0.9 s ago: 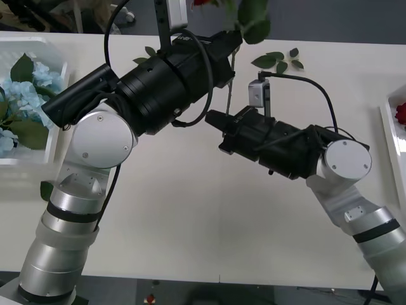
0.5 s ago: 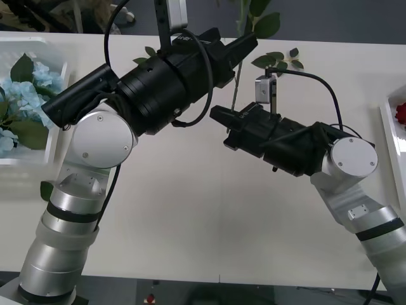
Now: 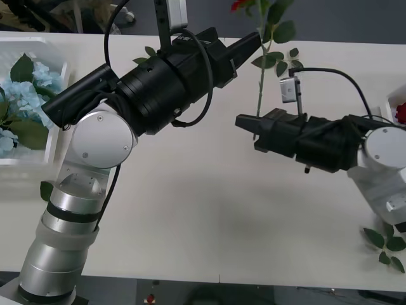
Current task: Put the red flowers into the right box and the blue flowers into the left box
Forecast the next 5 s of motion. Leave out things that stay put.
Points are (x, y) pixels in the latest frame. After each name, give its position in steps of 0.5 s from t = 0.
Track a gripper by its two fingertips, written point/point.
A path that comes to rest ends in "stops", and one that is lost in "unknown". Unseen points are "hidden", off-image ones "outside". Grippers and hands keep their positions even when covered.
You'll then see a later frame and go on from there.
red rose with leafy stem: (265, 48) (355, 38) (393, 25) hidden hidden hidden (384, 129) stops
robot's left gripper: (255, 35)/(217, 30) (237, 45)/(202, 39) (187, 110)/(163, 93) (162, 139)/(134, 119) (149, 153)/(120, 134) (154, 148)/(125, 126) (161, 147)/(131, 124) (164, 144)/(135, 122) stops
robot's right gripper: (236, 118)/(236, 118) (322, 97)/(322, 97) outside outside outside outside outside outside outside (367, 167)/(396, 160) (327, 162)/(354, 153)

